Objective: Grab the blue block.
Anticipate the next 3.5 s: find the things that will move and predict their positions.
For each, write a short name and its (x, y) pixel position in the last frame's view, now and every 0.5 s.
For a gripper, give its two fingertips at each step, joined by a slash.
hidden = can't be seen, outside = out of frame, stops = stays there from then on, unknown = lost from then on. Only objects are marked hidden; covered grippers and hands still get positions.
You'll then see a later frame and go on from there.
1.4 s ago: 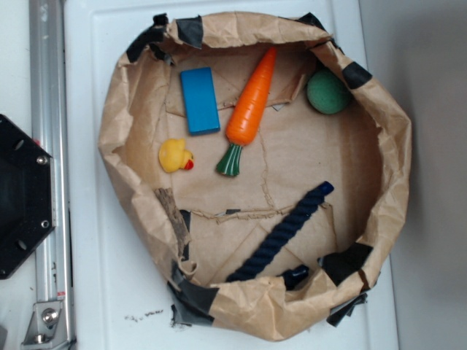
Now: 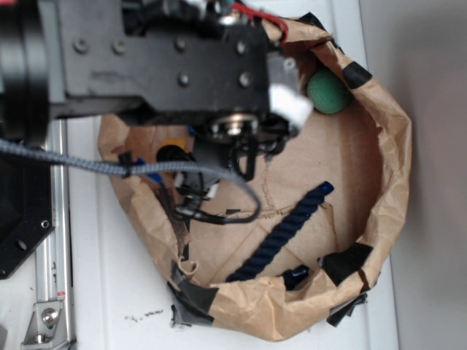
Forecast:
blue block: (200, 101) (200, 101) (200, 101) (196, 103) (196, 98) (186, 95) (217, 82) (247, 144)
orange toy carrot: hidden (247, 114) (247, 114) (247, 115) (254, 118) stops
yellow rubber duck: (175, 155) (175, 155) (175, 155) (187, 164) (193, 168) stops
black robot gripper: (194, 127)/(200, 77) (176, 105)/(199, 69) (168, 98)/(196, 69) (176, 115)/(203, 81) (183, 112)/(205, 82) (178, 108)/(196, 81) (210, 99)/(226, 65) (242, 166)/(254, 123)

